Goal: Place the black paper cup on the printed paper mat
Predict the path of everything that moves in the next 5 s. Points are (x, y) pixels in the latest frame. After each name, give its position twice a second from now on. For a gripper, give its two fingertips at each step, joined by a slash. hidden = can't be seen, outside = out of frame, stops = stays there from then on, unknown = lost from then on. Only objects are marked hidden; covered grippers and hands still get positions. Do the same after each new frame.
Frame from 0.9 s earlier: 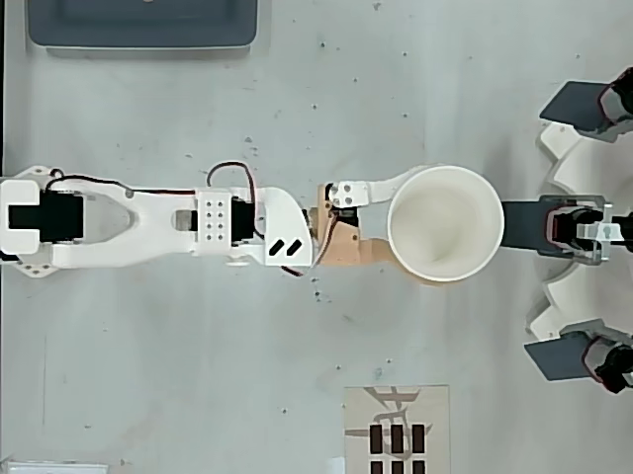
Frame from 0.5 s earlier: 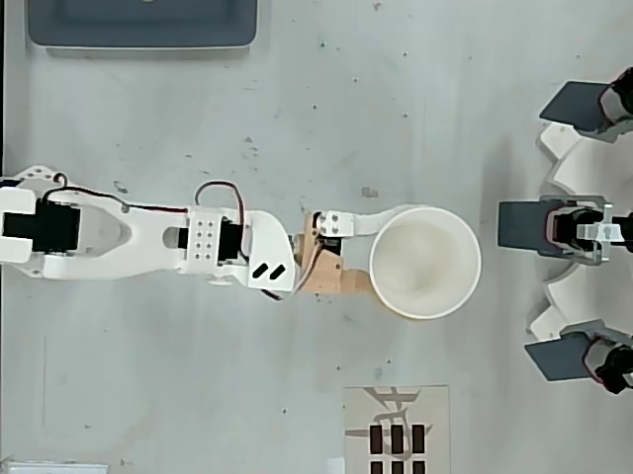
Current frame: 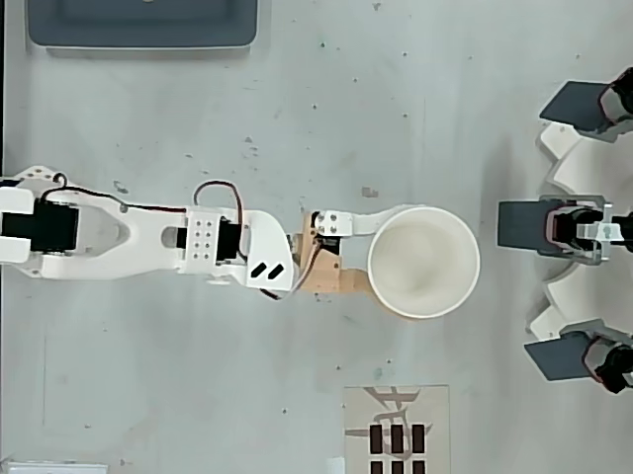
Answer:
black paper cup with white interior: (423, 262) (398, 262) (360, 261) (323, 261) (286, 261) (299, 335) (327, 418) (361, 462) (384, 469) (403, 472) (404, 472)
gripper: (422, 268)/(423, 258) (399, 266)/(400, 256) (352, 261)/(353, 250) (315, 257)/(316, 247) (300, 264)/(301, 254) (310, 337)/(313, 326) (335, 417)/(340, 407) (364, 459)/(370, 449) outside outside outside

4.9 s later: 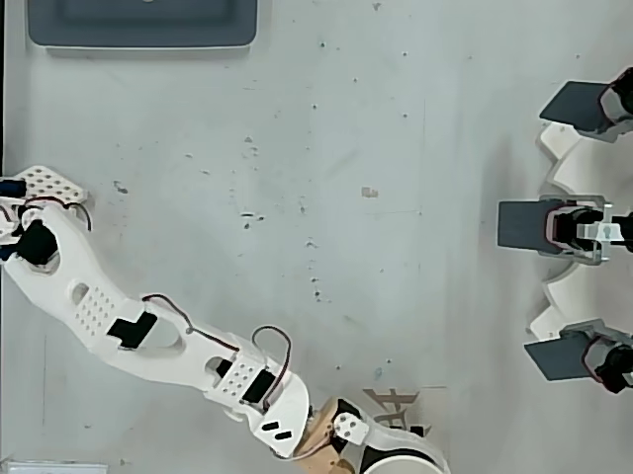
gripper: outside outside/(434, 458) outside/(418, 457) outside/(388, 439) (309, 439)/(355, 368) (309, 340)/(324, 286) (325, 259)/(328, 211) (375, 239)/(376, 186) (411, 228)/(411, 184) (425, 228)/(425, 199) (427, 228)/(427, 223)

